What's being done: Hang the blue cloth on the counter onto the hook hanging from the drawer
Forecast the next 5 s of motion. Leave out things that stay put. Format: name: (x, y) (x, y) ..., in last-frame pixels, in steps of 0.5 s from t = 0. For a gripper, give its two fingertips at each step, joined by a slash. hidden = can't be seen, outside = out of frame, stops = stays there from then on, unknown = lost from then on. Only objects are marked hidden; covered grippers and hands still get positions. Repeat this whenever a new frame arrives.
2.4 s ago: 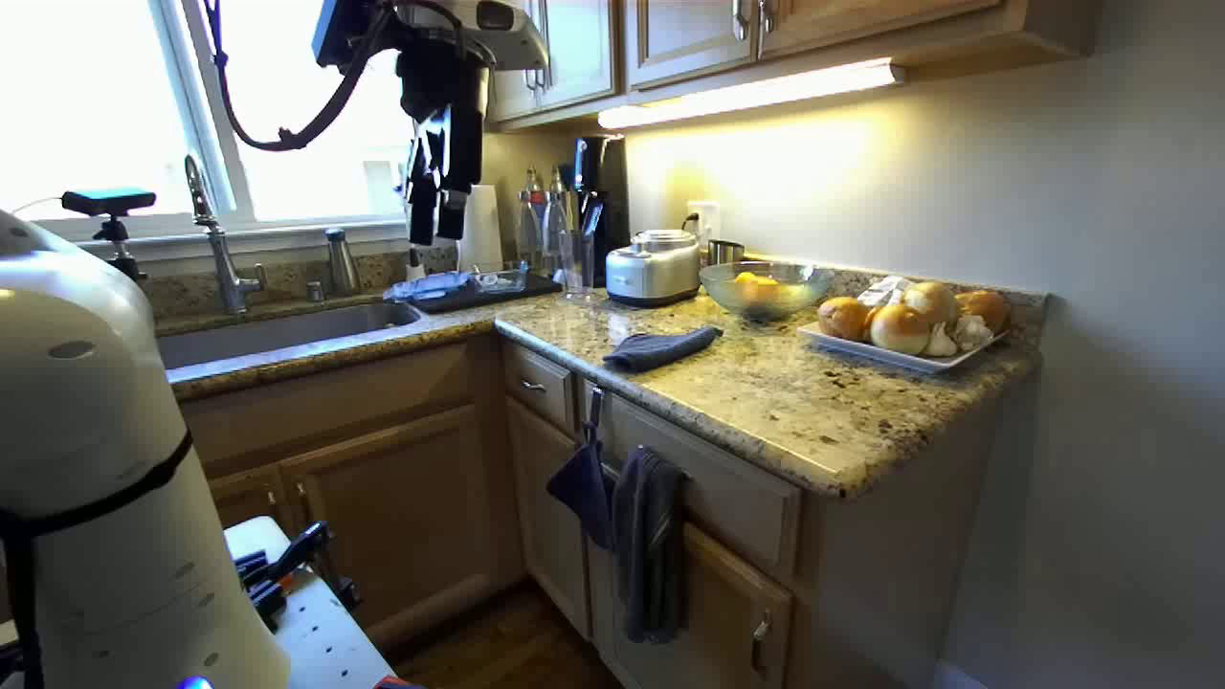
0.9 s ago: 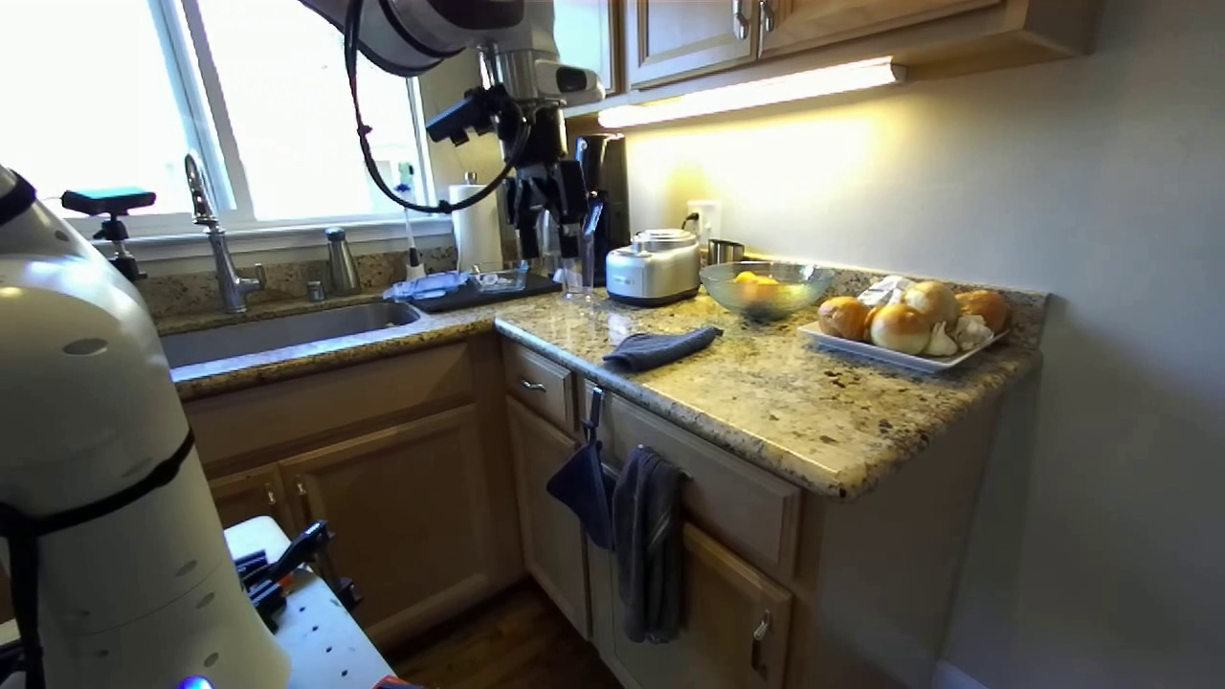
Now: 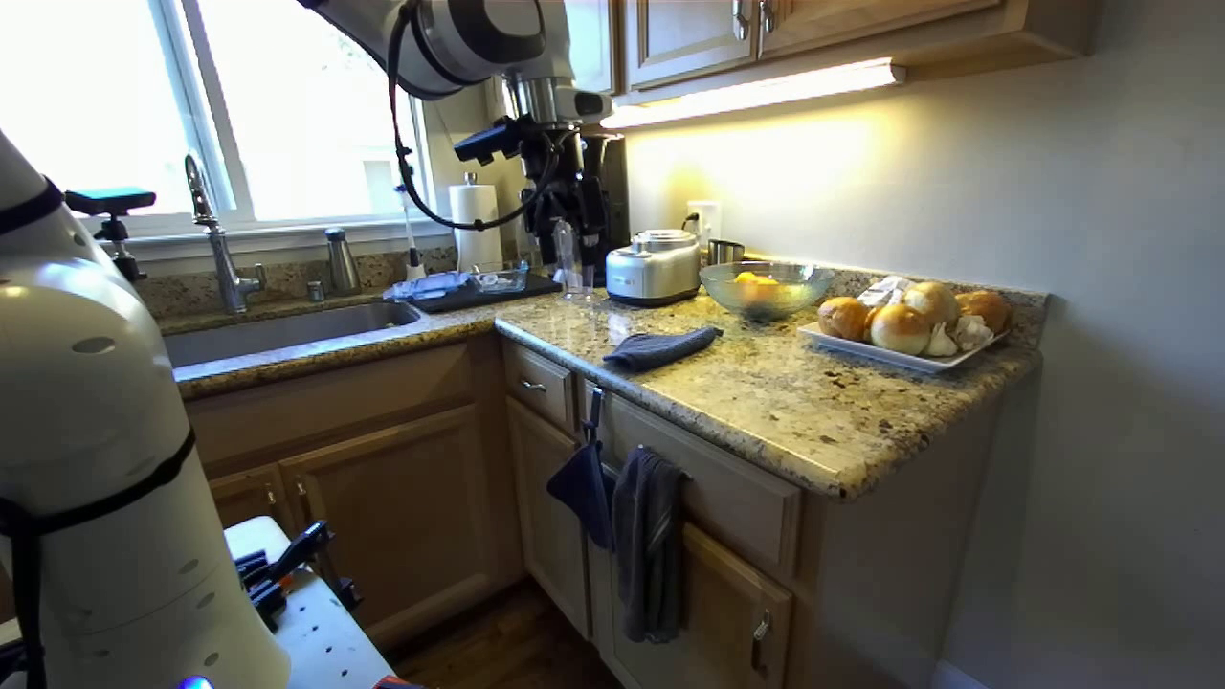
gripper: (592, 264)/(555, 264) (630, 294)/(592, 288) (650, 307)/(612, 300) (658, 308)/(620, 302) (664, 312)/(626, 305) (686, 325)/(646, 318) (703, 332)/(661, 326) (715, 341)/(674, 335) (709, 344)/(681, 339) (703, 341)/(695, 340) (691, 317)/(686, 316)

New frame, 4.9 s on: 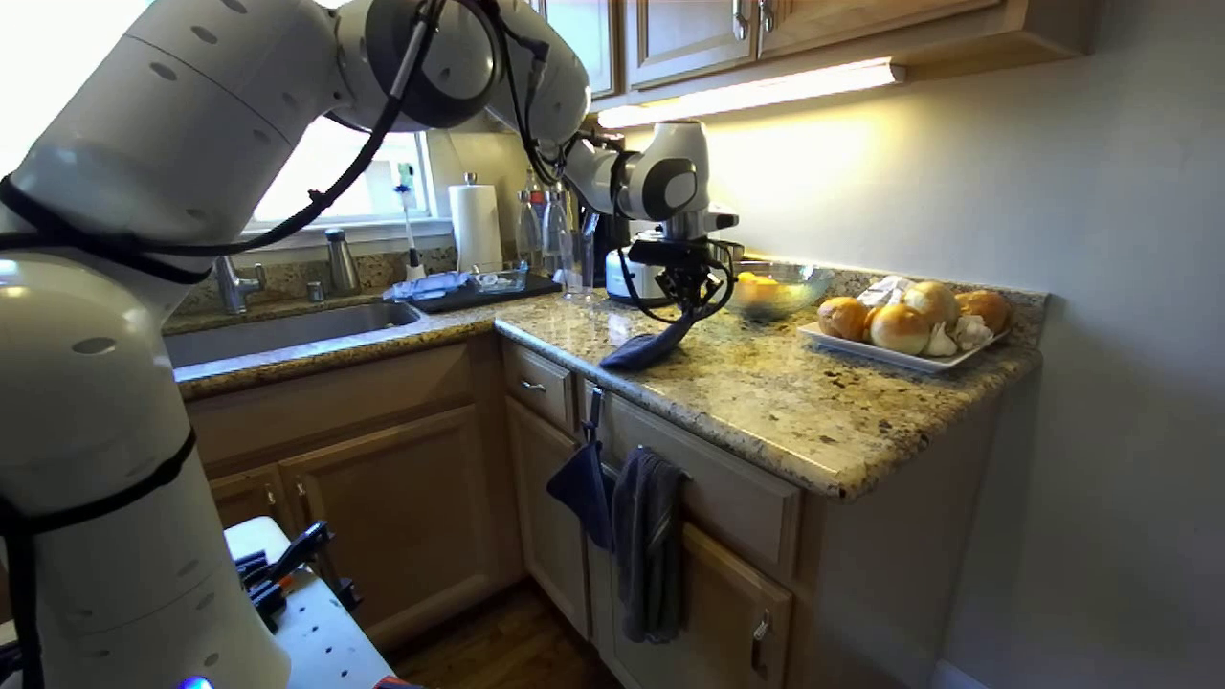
blue cloth: (649, 346) (624, 339) (601, 333) (593, 335) (574, 341) (543, 349) (532, 360) (527, 381) (513, 411) (499, 441) (505, 463)
gripper: (694, 321)/(689, 320) (662, 293)/(658, 292) (620, 295)/(616, 294) (616, 297)/(612, 296) (599, 303)/(595, 303) (554, 301)/(550, 301) (549, 322)/(544, 321) (550, 321)/(545, 320) (531, 347)/(526, 346) (509, 396)/(505, 395) (524, 416)/(520, 414)

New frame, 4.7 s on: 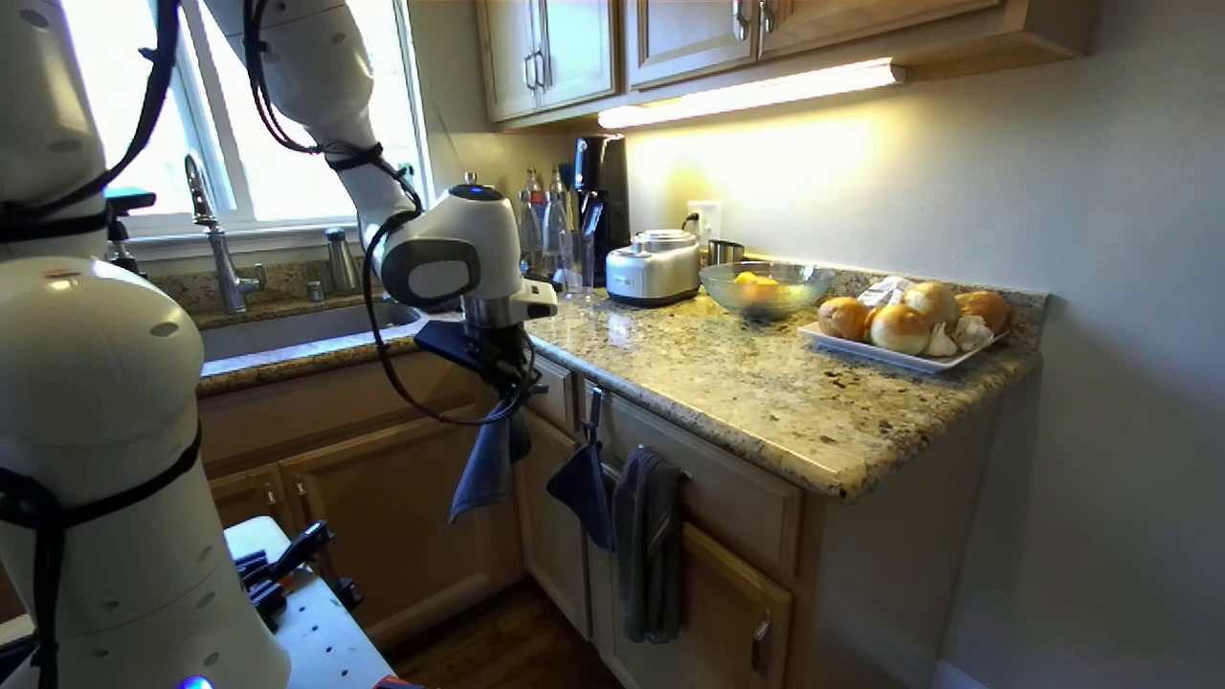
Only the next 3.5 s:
blue cloth: (492, 455) (517, 470) (542, 486) (560, 499) (566, 511) (578, 512) (591, 511) (593, 508)
gripper: (514, 409)/(510, 407) (537, 421)/(533, 419) (558, 437)/(554, 435) (573, 449)/(568, 447) (576, 463)/(572, 461) (585, 466)/(575, 461) (586, 463)/(555, 450) (564, 438)/(520, 424)

